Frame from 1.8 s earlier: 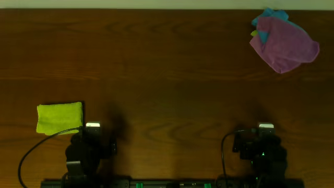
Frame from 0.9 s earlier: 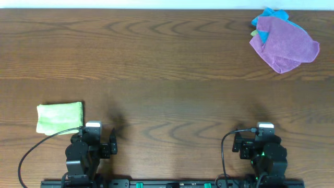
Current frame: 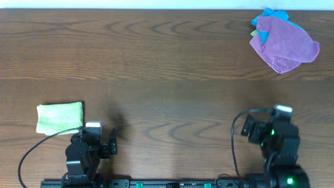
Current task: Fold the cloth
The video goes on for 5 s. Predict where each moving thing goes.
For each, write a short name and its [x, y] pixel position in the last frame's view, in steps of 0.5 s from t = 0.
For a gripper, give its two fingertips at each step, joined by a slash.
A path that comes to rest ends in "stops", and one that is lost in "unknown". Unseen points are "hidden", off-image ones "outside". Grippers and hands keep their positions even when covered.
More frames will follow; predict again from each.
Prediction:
purple cloth: [288, 40] [288, 40] [288, 40] [288, 40] [288, 40] [288, 40] [288, 40] [287, 40] [287, 39] [291, 29] [285, 32]
robot's right gripper: [250, 113]/[279, 119] [274, 79]/[302, 92] [287, 52]/[312, 66] [289, 38]/[312, 52] [284, 28]/[307, 40] [275, 23]/[294, 36] [268, 29]/[284, 43] [270, 38]/[276, 43] [272, 43]/[272, 43] [290, 29]/[290, 29] [288, 32]/[288, 32]

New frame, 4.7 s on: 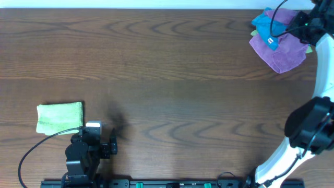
purple cloth: [294, 23] [279, 38] [264, 52] [231, 86] [188, 79] [180, 76] stops
robot's left gripper: [88, 129]/[113, 130] [88, 129]/[113, 130] [88, 129]/[113, 130] [88, 129]/[113, 130] [88, 129]/[113, 130] [88, 129]/[113, 130] [88, 129]/[113, 130] [88, 129]/[113, 130] [93, 129]/[117, 126] [100, 117]/[120, 109] [130, 99]/[144, 84]
robot's right gripper: [295, 27]/[295, 27] [273, 37]/[273, 37] [270, 58]/[270, 58] [236, 86]/[236, 86] [192, 80]/[192, 80] [175, 73]/[183, 72] [171, 64]/[190, 60] [199, 70]/[221, 71] [210, 70]/[230, 73] [207, 69]/[225, 72] [206, 73]/[223, 76]

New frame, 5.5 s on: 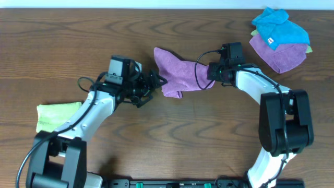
purple cloth: [180, 73] [180, 73] [180, 73] [190, 71] [199, 73] [199, 73] [199, 74] [199, 74] [198, 74] [198, 74] [194, 78]
robot's left gripper: [153, 96]/[166, 82] [151, 105]/[165, 90] [151, 106]/[163, 92] [154, 106]/[167, 92] [162, 105]/[177, 93] [157, 91]/[171, 79] [161, 86]/[173, 74] [169, 90]/[177, 81] [170, 91]/[171, 90] [169, 91]/[175, 86] [173, 89]/[175, 87]
robot's right gripper: [208, 71]/[220, 73] [211, 71]/[218, 72] [214, 73]/[214, 73] [229, 61]/[229, 61] [237, 68]/[237, 68] [236, 71]/[236, 71] stops

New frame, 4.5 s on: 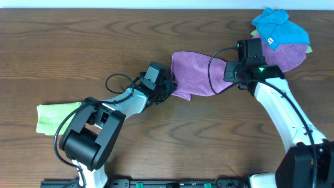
purple cloth: [198, 74] [194, 78] [189, 82] [184, 86] [177, 89] [176, 77] [170, 74] [164, 74] [168, 80] [165, 89] [165, 89]
robot's left gripper: [169, 91]/[175, 86] [173, 89]/[175, 87] [171, 91]/[171, 91] [145, 101]/[146, 100] [137, 100]/[137, 100] [126, 96]/[127, 96] [123, 93]/[123, 93] stops
robot's right gripper: [234, 71]/[234, 71] [234, 72]/[234, 72] [233, 75]/[233, 75] [219, 83]/[219, 83] [217, 75]/[217, 75] [222, 51]/[222, 51] [209, 47]/[211, 47] [198, 46]/[219, 49] [212, 48]/[237, 59] [209, 57]/[233, 67] [200, 79]/[223, 85]

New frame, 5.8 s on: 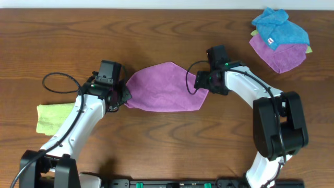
purple cloth: [165, 89] [164, 88] [164, 79] [160, 70] [156, 69] stops
robot's right gripper: [198, 84]/[215, 89] [203, 81]/[203, 81] [199, 51]/[199, 51] [192, 26]/[192, 26] [171, 39]/[173, 39] [162, 40]/[183, 41] [187, 48]/[212, 56] [187, 79]/[208, 89] [179, 83]/[195, 92] [170, 83]/[181, 90] [173, 83]/[180, 88]

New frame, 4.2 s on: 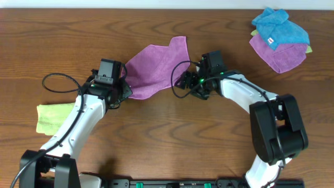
purple cloth: [157, 68] [157, 68] [157, 68] [157, 68] [157, 68] [157, 68] [159, 74] [160, 80] [162, 85] [168, 90] [173, 96]
robot's left gripper: [122, 93]/[122, 92] [122, 93]/[122, 92] [122, 93]/[122, 92] [122, 93]/[122, 92] [122, 93]/[122, 92] [122, 93]/[122, 93] [121, 95]/[122, 95] [120, 104]/[121, 104] [122, 112]/[123, 112] [135, 118]/[135, 118] [132, 122]/[133, 121]
robot's right gripper: [175, 85]/[189, 92] [170, 83]/[180, 88] [173, 83]/[180, 86] [175, 80]/[182, 83] [176, 77]/[182, 80] [179, 78]/[181, 79] [184, 87]/[184, 87] [197, 101]/[197, 101] [203, 107]/[203, 107] [211, 111]/[211, 111] [215, 117]/[215, 117]

